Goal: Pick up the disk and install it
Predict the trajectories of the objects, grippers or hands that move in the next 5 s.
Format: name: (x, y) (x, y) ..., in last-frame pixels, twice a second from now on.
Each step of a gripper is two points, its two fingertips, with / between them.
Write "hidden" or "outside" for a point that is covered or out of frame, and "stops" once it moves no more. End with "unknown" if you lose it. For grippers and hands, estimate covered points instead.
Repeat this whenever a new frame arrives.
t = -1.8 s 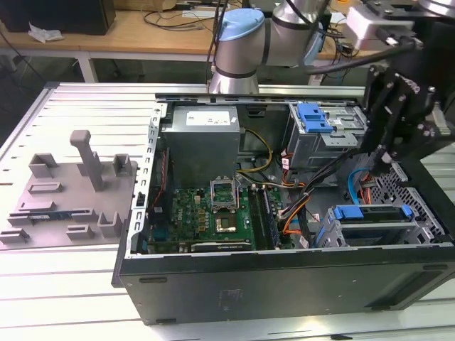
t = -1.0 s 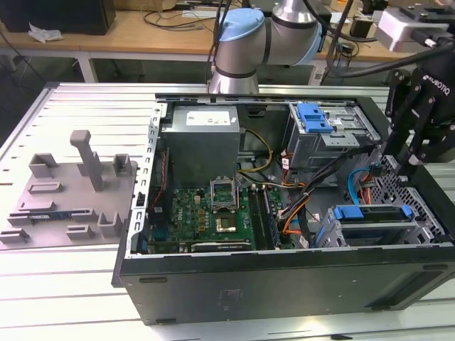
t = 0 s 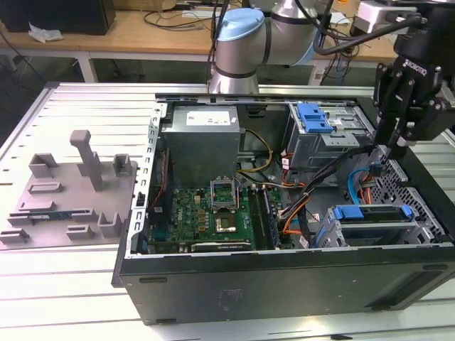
gripper: (380, 140)/(393, 154) (384, 138)/(396, 152) (383, 138)/(394, 153) (386, 143)/(396, 156) (388, 144)/(399, 155) (387, 142)/(400, 151) (386, 142)/(399, 149) (386, 148)/(399, 154) (383, 150)/(396, 156) (380, 149)/(392, 155) (380, 154)/(388, 158)

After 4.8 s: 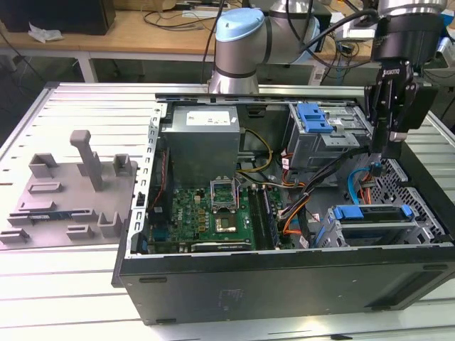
gripper: (379, 153)/(390, 158) (381, 155)/(387, 158) (382, 157)/(389, 160) (382, 158)/(389, 161) (380, 159)/(386, 162) (380, 160)/(386, 163) (378, 161)/(384, 164) (374, 163)/(380, 166) (376, 165)/(382, 168) stops

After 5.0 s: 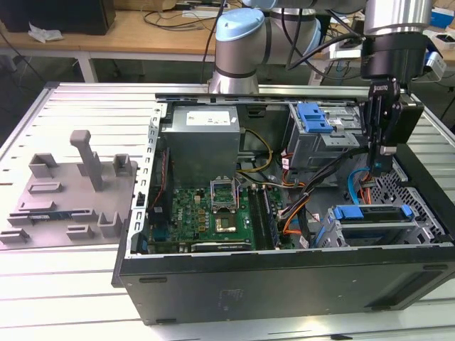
black SATA power connector: (377, 172) (377, 172) (376, 172) (376, 172) (376, 174) (376, 175) (378, 178) (380, 180) (381, 181) stops
gripper: (377, 166)/(383, 169) (377, 166)/(383, 169) (376, 166)/(382, 169) (378, 168)/(380, 169) (378, 168)/(380, 169) (378, 170)/(380, 171) (381, 173)/(383, 174) (384, 173)/(387, 175) (383, 174)/(385, 176) (387, 178)/(389, 180) (390, 180)/(392, 182)

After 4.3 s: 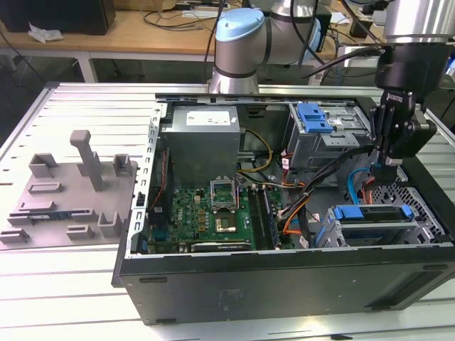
gripper: (385, 176)/(387, 178) (390, 180)/(392, 182) (389, 180)/(391, 182) (387, 180)/(389, 182) (386, 179)/(388, 182) (385, 175)/(386, 178) (387, 175)/(389, 178) (391, 181)/(392, 184) stops

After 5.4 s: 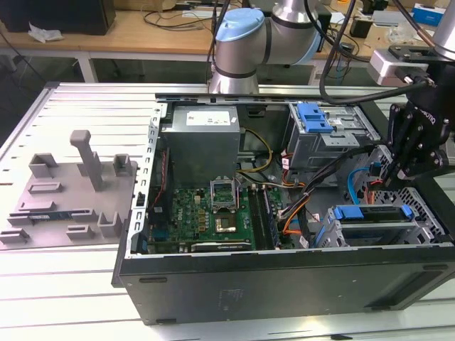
black SATA power connector: (387, 187) (388, 188) (388, 190) (389, 191) (389, 193) (389, 194) (390, 195) (390, 196) stops
gripper: (392, 181)/(394, 184) (392, 181)/(394, 185) (392, 182)/(394, 185) (393, 185)/(395, 189) (394, 188)/(396, 191) (394, 188)/(396, 191) (394, 189)/(396, 192) (395, 191)/(397, 194) stops

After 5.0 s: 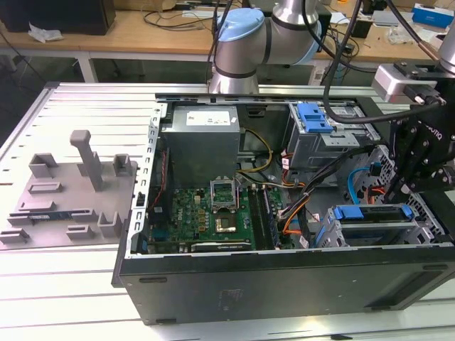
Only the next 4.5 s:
gripper: (395, 194)/(397, 198) (394, 195)/(397, 198) (394, 196)/(396, 199) (394, 197)/(396, 200) (393, 197)/(395, 201) (393, 198)/(395, 202) (392, 199)/(394, 203) (391, 201)/(393, 204) (389, 202)/(392, 205) (388, 198)/(394, 208)

